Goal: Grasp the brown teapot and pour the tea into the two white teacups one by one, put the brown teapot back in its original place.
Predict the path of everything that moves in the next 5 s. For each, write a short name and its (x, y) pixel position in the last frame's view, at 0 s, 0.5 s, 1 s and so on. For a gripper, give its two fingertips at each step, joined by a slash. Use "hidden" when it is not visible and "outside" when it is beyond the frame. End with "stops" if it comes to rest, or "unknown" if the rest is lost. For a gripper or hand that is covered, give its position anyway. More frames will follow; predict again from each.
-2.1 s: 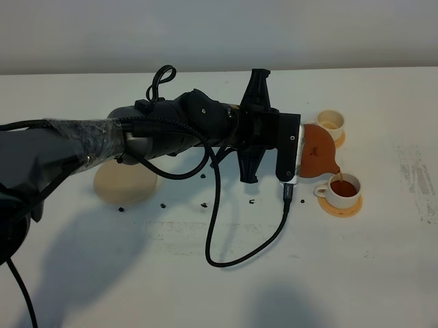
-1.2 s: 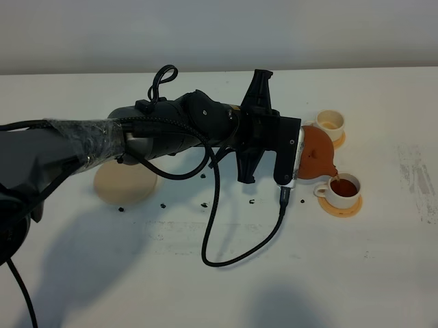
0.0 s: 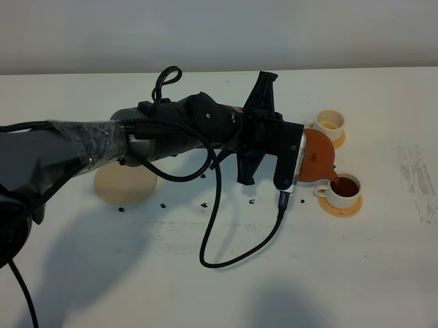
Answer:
brown teapot: (311, 154) (312, 154) (314, 154) (316, 154) (309, 148) (294, 146) (276, 156) (273, 168) (276, 174) (277, 170) (284, 149)
black robot gripper: (283, 140)/(285, 134) (283, 141)/(285, 135) (284, 143)/(285, 137) (286, 146)/(286, 140) (278, 144)/(277, 138) (266, 146)/(263, 140) (251, 157)/(248, 151) (247, 170)/(245, 163) (251, 176)/(248, 170) (252, 171)/(249, 165) (257, 150)/(255, 144)

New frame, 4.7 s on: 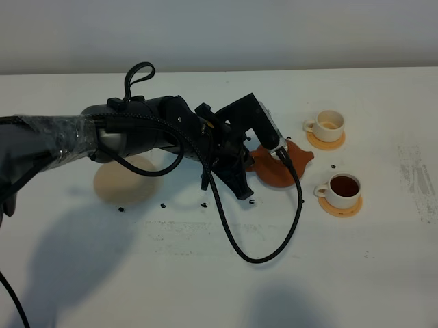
brown teapot: (278, 164) (288, 138) (274, 110) (272, 93) (277, 96) (281, 94) (286, 89) (290, 88) (293, 95) (292, 99) (291, 95)
black robot gripper: (253, 165)/(250, 159) (260, 138)/(258, 132) (248, 112)/(245, 105) (247, 95)/(244, 88) (252, 97)/(249, 91) (256, 93)/(253, 87) (260, 87)/(258, 81) (264, 85)/(262, 79) (267, 91)/(265, 85) (267, 94)/(266, 88) (267, 89)/(265, 83)

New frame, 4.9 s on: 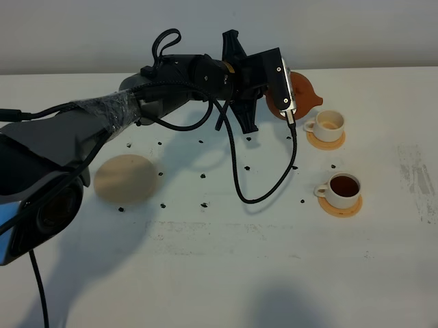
brown teapot: (290, 96) (292, 94) (292, 94) (294, 90) (295, 90) (295, 90) (295, 90) (294, 88) (298, 88) stops
black robot gripper: (266, 90)/(265, 83) (268, 87)/(267, 81) (268, 85)/(268, 79) (270, 82)/(270, 76) (271, 81)/(271, 75) (271, 81)/(272, 74) (271, 79)/(272, 73) (271, 77)/(272, 71) (275, 77)/(276, 70) stops

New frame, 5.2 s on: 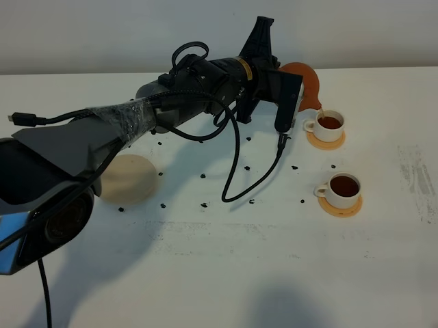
brown teapot: (297, 86) (296, 85) (298, 85) (300, 85) (302, 85) (301, 84) (293, 85) (274, 94) (269, 106) (269, 113) (269, 114)
black robot gripper: (275, 73)/(277, 68) (275, 72)/(278, 66) (276, 73)/(278, 67) (277, 74)/(279, 68) (278, 74)/(279, 68) (276, 76)/(275, 70) (267, 81)/(266, 75) (251, 95)/(248, 90) (249, 111)/(245, 106) (250, 119)/(246, 115) (250, 120)/(246, 116)

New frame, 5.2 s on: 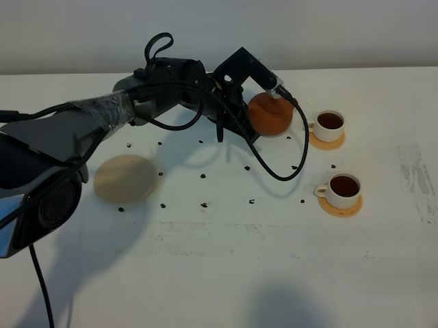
brown teapot: (269, 114) (253, 89) (190, 100) (144, 124) (127, 148) (121, 167) (120, 169) (119, 170) (119, 172) (118, 174) (117, 176)
black robot gripper: (250, 120)/(246, 115) (232, 96)/(228, 91) (167, 110)/(163, 105) (121, 137)/(117, 131) (105, 163)/(100, 157) (99, 183)/(94, 177) (98, 185)/(93, 179) (97, 187)/(93, 181) outside outside outside

